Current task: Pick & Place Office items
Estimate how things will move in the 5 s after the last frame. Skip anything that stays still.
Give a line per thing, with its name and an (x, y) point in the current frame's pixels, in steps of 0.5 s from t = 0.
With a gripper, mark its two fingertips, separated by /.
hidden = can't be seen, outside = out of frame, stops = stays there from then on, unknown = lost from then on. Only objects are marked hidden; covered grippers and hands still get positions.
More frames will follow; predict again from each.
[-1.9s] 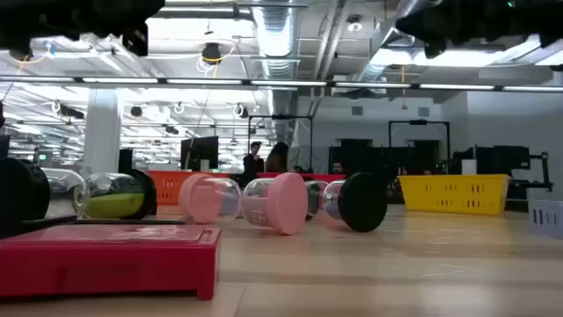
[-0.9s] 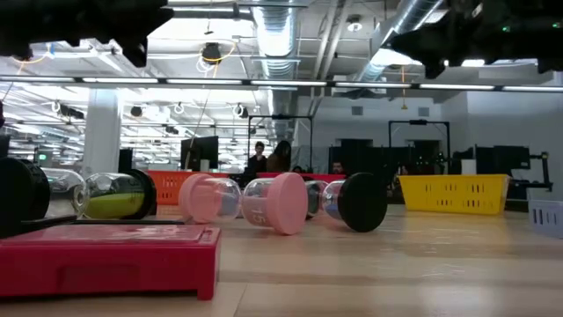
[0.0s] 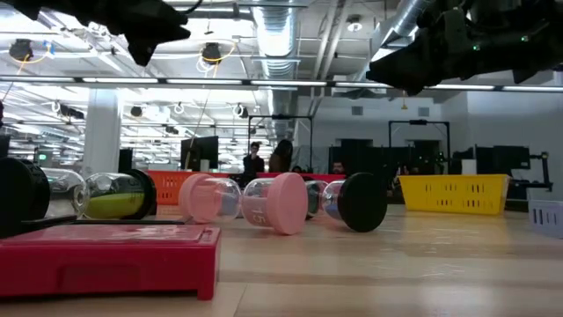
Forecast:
robot's left gripper: (190, 37)/(187, 26) (195, 61)/(195, 50) (143, 89)/(150, 72) (50, 123)/(77, 110) outside/(30, 162) (33, 146)/(62, 140) outside/(33, 134) outside/(49, 150) outside/(44, 180) outside/(46, 183) outside/(34, 188)
robot's right gripper: (368, 68)/(365, 77) (366, 72)/(364, 79) (367, 70)/(364, 79) (368, 77)/(365, 85) (368, 80)/(365, 87) (369, 83)/(366, 90) (370, 92)/(367, 97) stops

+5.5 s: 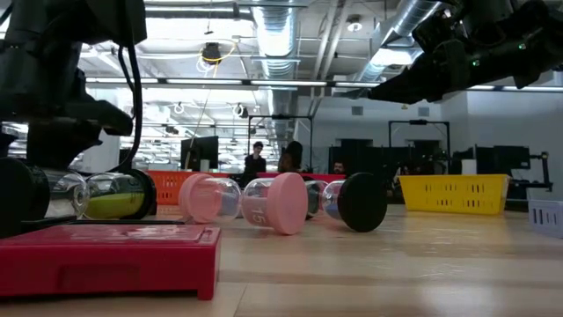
black hourglass with white sand: hidden hidden hidden (104, 147) (158, 141) (182, 138) (202, 146) (209, 167) (209, 173) stops
robot's left gripper: outside/(29, 208) outside/(39, 208) (18, 199)/(64, 198) (110, 149)/(140, 139) (149, 130)/(172, 125) (191, 98)/(208, 97) (202, 125)/(218, 129) (208, 148)/(224, 155) stops

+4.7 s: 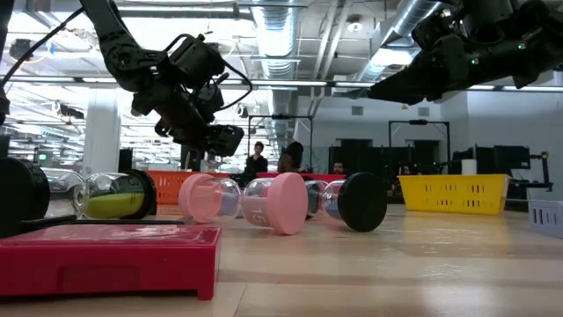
robot's left gripper: (209, 148)/(225, 153) (207, 147)/(223, 154) (208, 148)/(224, 154) (206, 147)/(226, 155) (216, 99)/(237, 100) (241, 59)/(253, 45) (245, 65)/(255, 51) (245, 63)/(256, 48) (251, 40)/outside (229, 61)/(223, 24) (132, 168)/(143, 154)
robot's right gripper: (369, 91)/(366, 95) (369, 90)/(366, 95) (369, 91)/(366, 96) (370, 92)/(367, 96) (369, 91)/(367, 96) (378, 64)/(368, 77) (385, 62)/(366, 78) (381, 114)/(358, 122) (379, 116)/(354, 124) (384, 97)/(363, 107) (382, 99)/(360, 108)

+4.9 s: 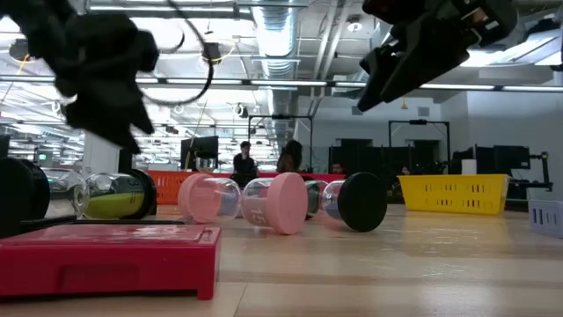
black stapler: hidden hidden hidden hidden hidden hidden hidden (137, 199) (201, 131) (216, 114) (224, 105)
robot's left gripper: (141, 156)/(152, 139) (117, 201)/(126, 200) (118, 191)/(126, 190) (116, 201)/(124, 197) (112, 210)/(117, 210) (114, 207)/(118, 207) (110, 211)/(113, 211) (127, 201)/(129, 203) (197, 136)/(200, 134) (214, 120)/(215, 118) (223, 112)/(224, 109)
robot's right gripper: (383, 100)/(361, 109) (374, 97)/(353, 105) (354, 104)/(341, 110) (353, 105)/(340, 111) (350, 102)/(338, 109) (348, 107)/(337, 113) (335, 106)/(329, 111) (318, 95)/(313, 102) (268, 127)/(267, 129) (240, 114)/(240, 115) (232, 96)/(232, 99)

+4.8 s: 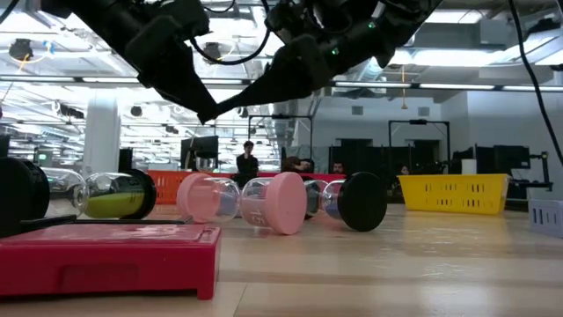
black stapler: (221, 108) (229, 100) (234, 111) (251, 126) (314, 160) (378, 193) (403, 206) (403, 206) (403, 206) (401, 206) (398, 205)
robot's left gripper: (217, 117)/(219, 115) (225, 109)/(226, 107) (226, 108)/(228, 105) (226, 107)/(231, 102) (227, 105)/(233, 100) (229, 103)/(234, 98) stops
robot's right gripper: (234, 100)/(233, 102) (232, 96)/(232, 99) (233, 98)/(232, 100) (254, 133)/(253, 134) (324, 141)/(321, 140) (389, 129)/(387, 129) (401, 176)/(398, 174) (438, 206)/(434, 198) (410, 185)/(412, 183) (403, 209)/(409, 205) (393, 212)/(399, 209)

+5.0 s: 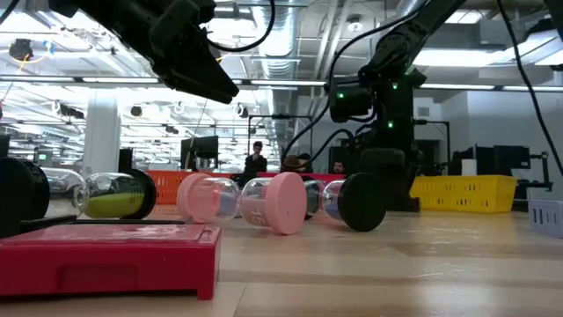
black stapler: (398, 205) (399, 197) (400, 188) (418, 146) (466, 134) (468, 160) (468, 185) (464, 201) stops
robot's left gripper: (231, 101)/(236, 95) (232, 100)/(237, 94) (232, 100)/(238, 93) (232, 99)/(238, 93) (233, 98)/(239, 92) (233, 98)/(239, 92) (233, 98)/(239, 91) (234, 97)/(240, 90) (234, 97)/(240, 90) (234, 96)/(241, 85) (246, 51)/(247, 19)
robot's right gripper: (393, 212)/(399, 209) (395, 212)/(398, 209) (401, 195)/(401, 193) (417, 150)/(417, 148) (462, 142)/(466, 140) (461, 167)/(467, 164) (462, 183)/(468, 179) (464, 190)/(468, 185) (452, 171)/(458, 167) (409, 105)/(407, 111) (369, 85)/(360, 98)

